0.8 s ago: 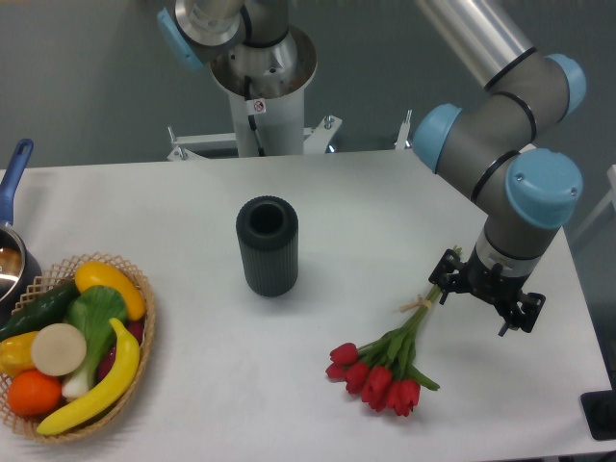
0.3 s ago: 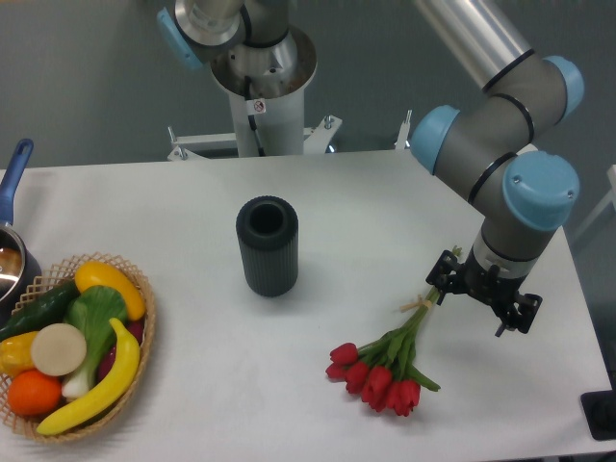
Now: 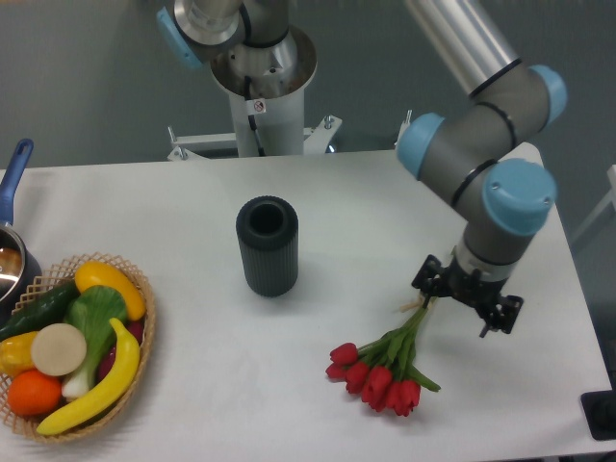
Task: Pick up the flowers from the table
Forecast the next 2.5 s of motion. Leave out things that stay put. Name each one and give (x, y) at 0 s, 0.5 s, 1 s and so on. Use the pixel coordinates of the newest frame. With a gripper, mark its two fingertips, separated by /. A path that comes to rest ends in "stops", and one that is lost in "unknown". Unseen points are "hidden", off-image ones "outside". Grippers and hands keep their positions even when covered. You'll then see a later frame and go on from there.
red tulip bouquet: (391, 358) (391, 358) (391, 359) (396, 361) (410, 362) (467, 358)
robot gripper: (424, 307)/(482, 337) (397, 320)/(450, 349) (385, 336)/(430, 361) (390, 349)/(416, 363) (410, 352)/(422, 358) (465, 343)/(477, 347)

